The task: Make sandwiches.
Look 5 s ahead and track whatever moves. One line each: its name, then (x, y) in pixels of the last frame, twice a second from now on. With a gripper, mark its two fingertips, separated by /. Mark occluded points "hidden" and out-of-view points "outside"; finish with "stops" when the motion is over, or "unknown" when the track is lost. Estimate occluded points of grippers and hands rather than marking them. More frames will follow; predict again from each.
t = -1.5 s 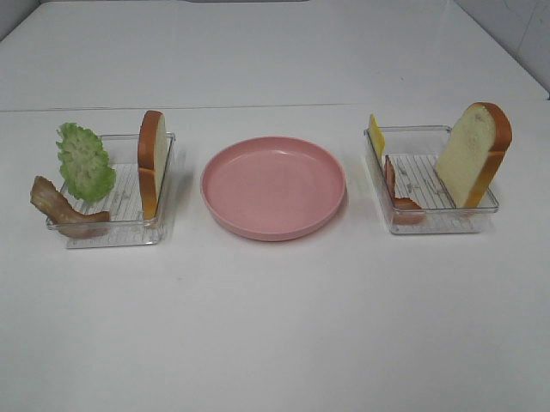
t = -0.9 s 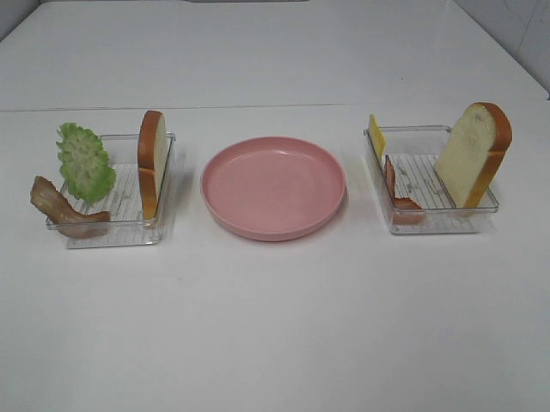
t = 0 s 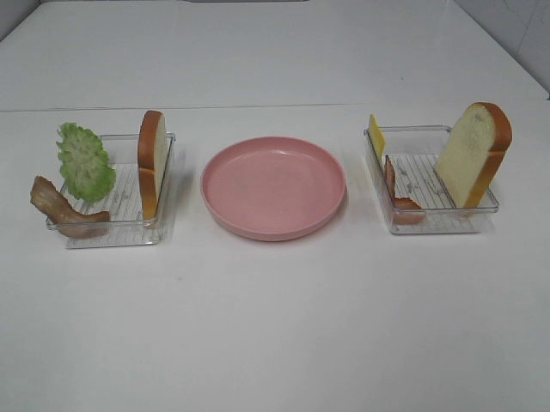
white bread slice: (152, 164) (152, 164) (152, 164) (152, 164) (152, 164) (152, 164) (152, 164) (152, 164) (152, 164) (155, 150) (188, 104)
left gripper: outside outside outside outside (0, 94)/(40, 94) (45, 105)/(100, 108) (99, 120)/(171, 125) (115, 135)/(167, 139) (131, 150)/(163, 152) (141, 120)/(161, 126) (164, 73)/(189, 78)

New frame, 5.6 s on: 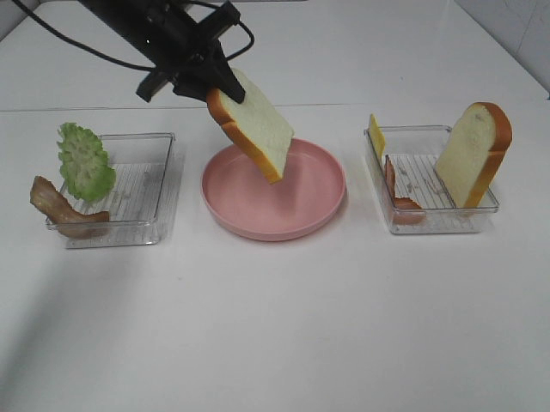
white bread slice: (250, 125) (279, 162) (290, 164) (277, 179) (271, 186) stops
left gripper: (213, 101)/(242, 101) (242, 144)/(270, 138) (255, 148)/(282, 142) (224, 157)/(270, 143) (178, 130)/(231, 118) (112, 68)/(170, 60) (67, 66)/(129, 59) (42, 117)/(104, 109) (36, 162)/(90, 154) (48, 161)/(80, 156) (57, 154)/(70, 153)

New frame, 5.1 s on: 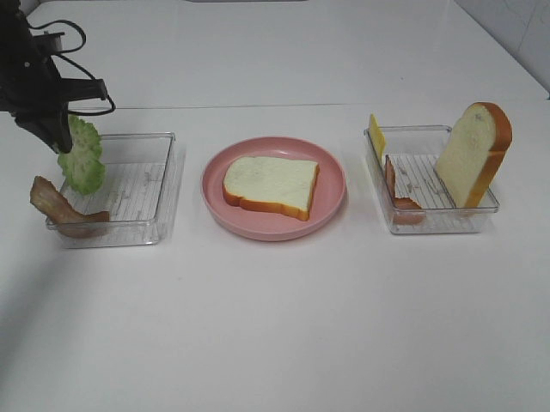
green lettuce leaf: (81, 154) (146, 87) (240, 62) (293, 87) (314, 127) (302, 153) (289, 171) (280, 175) stops
left gripper: (59, 152)/(68, 152) (131, 87)/(140, 83) (231, 64)/(240, 60) (285, 86)/(294, 82) (306, 125)/(316, 121) (290, 150)/(299, 147) (265, 166)/(282, 161) (223, 161)/(260, 155) (157, 116)/(201, 113) (88, 80)/(138, 81) (31, 86)/(87, 90)

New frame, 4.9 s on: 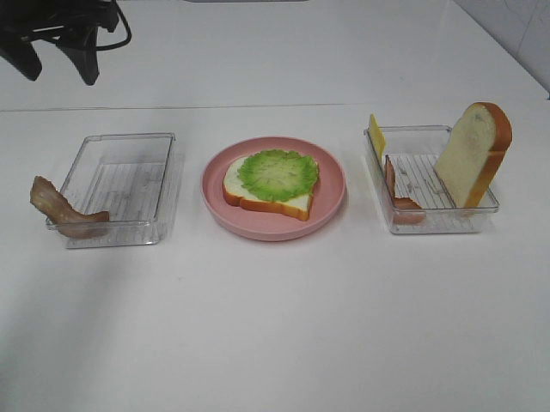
brown bacon strip: (66, 211) (66, 211) (66, 211) (66, 211) (66, 211) (67, 211) (70, 208) (79, 184) (144, 139) (222, 97) (282, 126)
left gripper: (33, 80)/(90, 85) (17, 123)/(70, 125) (0, 166)/(49, 166) (23, 196)/(71, 193) (27, 197)/(73, 195) (38, 200)/(66, 202) (50, 192)/(59, 196) (66, 165)/(75, 169) (136, 121)/(145, 120) (215, 79)/(222, 73) (277, 111)/(284, 105)

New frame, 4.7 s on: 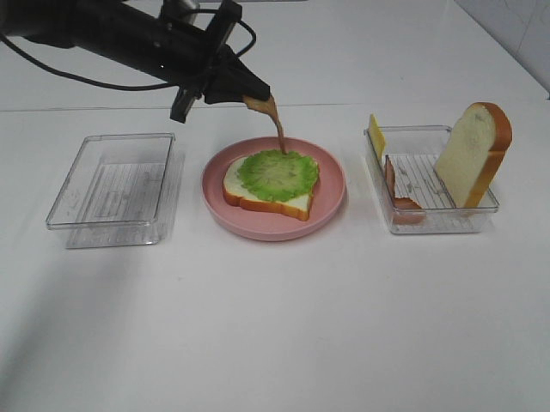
brown bacon strip: (269, 115) (293, 135) (301, 153) (284, 165) (272, 172) (267, 176) stops
left gripper: (264, 100)/(271, 94) (288, 121)/(295, 115) (292, 139)/(299, 134) (266, 154)/(274, 150) (249, 160)/(261, 154) (207, 142)/(246, 130) (142, 90)/(188, 87) (60, 61)/(120, 61) (11, 44)/(78, 45) outside outside

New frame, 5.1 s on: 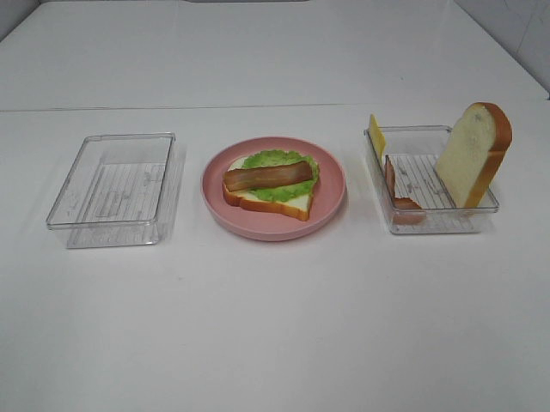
reddish bacon strip: (400, 195) (400, 195) (400, 195) (400, 195) (400, 195) (400, 195) (402, 193) (347, 141) (280, 118) (209, 124) (232, 158)
right gripper: outside outside (497, 108)/(548, 110) (391, 112)/(451, 109) (364, 162)/(418, 161) (377, 178)/(405, 176) (389, 173)/(397, 174) (347, 120)/(353, 123) (287, 90)/(292, 96) (219, 89)/(223, 97) (246, 133)/(251, 140)

